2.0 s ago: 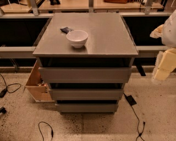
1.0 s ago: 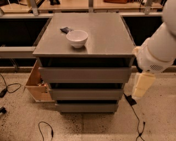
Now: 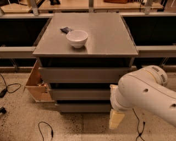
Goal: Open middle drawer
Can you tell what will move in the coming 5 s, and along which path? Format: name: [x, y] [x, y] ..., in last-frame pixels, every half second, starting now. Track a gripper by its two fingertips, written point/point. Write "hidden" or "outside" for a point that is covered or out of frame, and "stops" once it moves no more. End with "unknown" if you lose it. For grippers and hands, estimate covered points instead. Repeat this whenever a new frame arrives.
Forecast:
gray drawer: [86, 93] [86, 93] [86, 93] [86, 93] [86, 93] [86, 93] [86, 93] [86, 93] [86, 94] [86, 95] [86, 96]
robot gripper: [112, 128]/[111, 86] [110, 127]/[108, 87] [101, 126]/[98, 91] [96, 119]/[92, 90] [92, 113]/[89, 88] [93, 109]/[91, 85] [94, 108]/[92, 85] [95, 105]/[94, 89] [96, 102]/[95, 93] [97, 101]/[97, 97] [99, 102]/[98, 98]

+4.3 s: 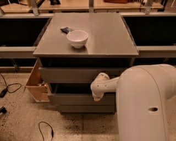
gray drawer: [86, 95] [86, 96] [86, 97] [86, 98] [86, 99] [86, 99] [86, 99] [86, 99] [86, 99] [86, 100] [86, 102]
robot gripper: [97, 100]/[96, 96] [98, 101]/[98, 98] [100, 103]/[100, 99] [101, 104]/[101, 100] [102, 105]/[102, 101] [103, 106]/[102, 102] [102, 106]/[102, 102] [103, 106]/[102, 102] [103, 112]/[102, 97] [103, 117]/[102, 95] [102, 118]/[101, 103]

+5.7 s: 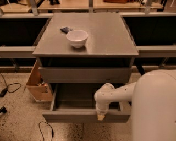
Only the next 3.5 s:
gray drawer: [86, 104] [86, 106] [86, 108] [86, 110] [86, 112] stops
robot gripper: [100, 120]/[100, 114] [102, 124]/[102, 118] [103, 128]/[103, 122] [104, 131]/[104, 125] [105, 135]/[105, 129] [106, 136]/[106, 130] [107, 140]/[106, 125] [111, 140]/[109, 114]

